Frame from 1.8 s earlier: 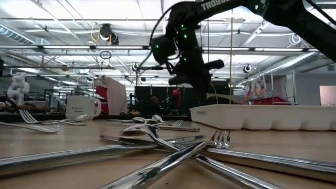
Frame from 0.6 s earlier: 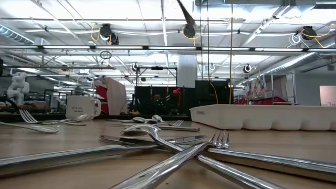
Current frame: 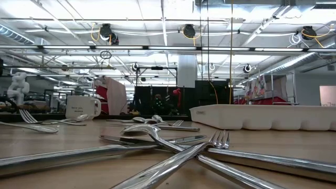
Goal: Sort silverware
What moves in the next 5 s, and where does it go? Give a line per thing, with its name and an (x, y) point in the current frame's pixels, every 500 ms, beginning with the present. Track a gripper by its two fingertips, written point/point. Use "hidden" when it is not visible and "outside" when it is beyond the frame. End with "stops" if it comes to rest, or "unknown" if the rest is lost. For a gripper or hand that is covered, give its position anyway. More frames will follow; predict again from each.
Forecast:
silver fork: hidden hidden hidden hidden hidden (162, 10) (168, 20) (168, 20) (168, 20) (174, 20) (187, 21)
silver fork: (172, 163) (174, 163) (174, 163) (174, 163) (177, 163) (185, 163) (196, 162) stops
robot's left gripper: outside outside outside outside outside (160, 19)/(160, 19) (158, 23)/(158, 23) (158, 23)/(158, 23) (157, 24)/(157, 24) (157, 24)/(157, 24) (166, 37)/(168, 40)
robot's right gripper: outside outside outside outside outside outside (211, 1)/(218, 7) (183, 8)/(189, 15) (183, 11)/(188, 16) (186, 14)/(186, 14) (187, 16)/(187, 16)

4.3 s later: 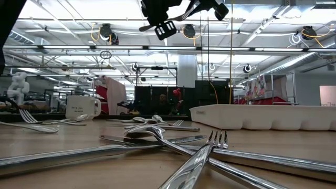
silver fork: (169, 20) (182, 21) (195, 22) (209, 23) (211, 48) (215, 67) (222, 77) (228, 87) (220, 95) (216, 104) hidden
robot's left gripper: (157, 24)/(157, 24) (159, 26)/(159, 27) (171, 39)/(174, 41) (169, 10)/(169, 2) outside outside outside outside outside outside outside
robot's right gripper: (185, 13)/(187, 15) (186, 14)/(186, 14) (191, 21)/(191, 21) (210, 32)/(210, 32) (222, 40)/(222, 40) (208, 58)/(208, 58) (210, 71)/(210, 71) (220, 83)/(220, 83) (212, 81)/(212, 81) (211, 98)/(211, 98) (207, 102)/(206, 104)

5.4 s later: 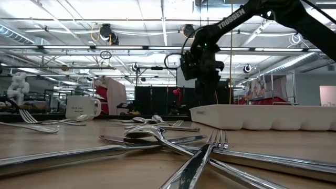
silver spoon: (160, 120) (160, 120) (160, 120) (160, 120) (160, 120) (160, 120) (160, 120) (160, 120) (160, 120) (162, 120) (166, 109)
robot's left gripper: outside outside outside outside outside (132, 48)/(137, 45) (156, 87)/(160, 84) (149, 105)/(153, 102) (150, 114)/(155, 111) (158, 121)/(160, 120) (163, 112)/(163, 112)
robot's right gripper: (208, 98)/(205, 103) (168, 64)/(174, 66) (160, 89)/(166, 92) (158, 95)/(164, 98) (161, 98)/(167, 102) (191, 66)/(195, 71) (212, 28)/(215, 34) (219, 15)/(221, 21) (219, 15)/(221, 21) (219, 15)/(221, 21) (224, 16)/(226, 22)

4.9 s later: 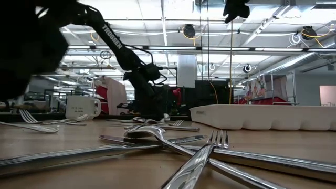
silver spoon: (165, 119) (171, 72) (190, 81) (208, 90) (226, 99) (229, 104) hidden hidden hidden hidden hidden
robot's left gripper: (163, 117)/(163, 117) (173, 73)/(173, 73) (202, 56)/(202, 56) (227, 77)/(227, 77) (220, 96)/(220, 96) (226, 104)/(226, 104) (224, 111)/(226, 109) (219, 77)/(223, 73) (147, 4)/(149, 0) outside outside
robot's right gripper: (223, 16)/(225, 23) outside/(239, 3) outside outside outside outside outside outside outside outside (217, 44)/(210, 61)

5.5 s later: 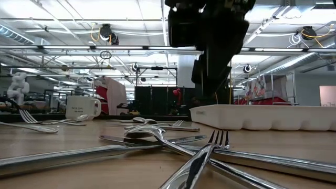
silver fork: (196, 162) (196, 162) (225, 149) (261, 133) (237, 122) (224, 94) (221, 86) (220, 90) (222, 77) (223, 67) (221, 81)
robot's right gripper: (206, 82)/(202, 98) (209, 115)/(207, 126) (213, 136)/(210, 144) (214, 143)/(214, 143) (221, 102)/(221, 102) (228, 55)/(228, 55) (221, 55)/(221, 55) (220, 67)/(220, 67) (222, 37)/(222, 37) (219, 41)/(219, 41) (214, 55)/(214, 55)

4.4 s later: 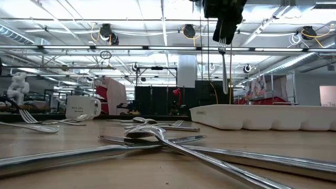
silver fork: (224, 64) (222, 78) (219, 93) (217, 100) (217, 108) hidden hidden hidden hidden hidden hidden
robot's left gripper: outside outside outside outside outside outside outside outside outside (65, 60)/(69, 60) (35, 77)/(35, 78)
robot's right gripper: (220, 39)/(220, 39) (215, 51)/(215, 51) (210, 72)/(210, 72) (203, 86)/(203, 86) (210, 95)/(210, 95) (204, 104)/(204, 104) (205, 107)/(205, 107) (205, 106)/(204, 109) (190, 55)/(189, 58) (216, 13)/(214, 16) (229, 2)/(227, 6)

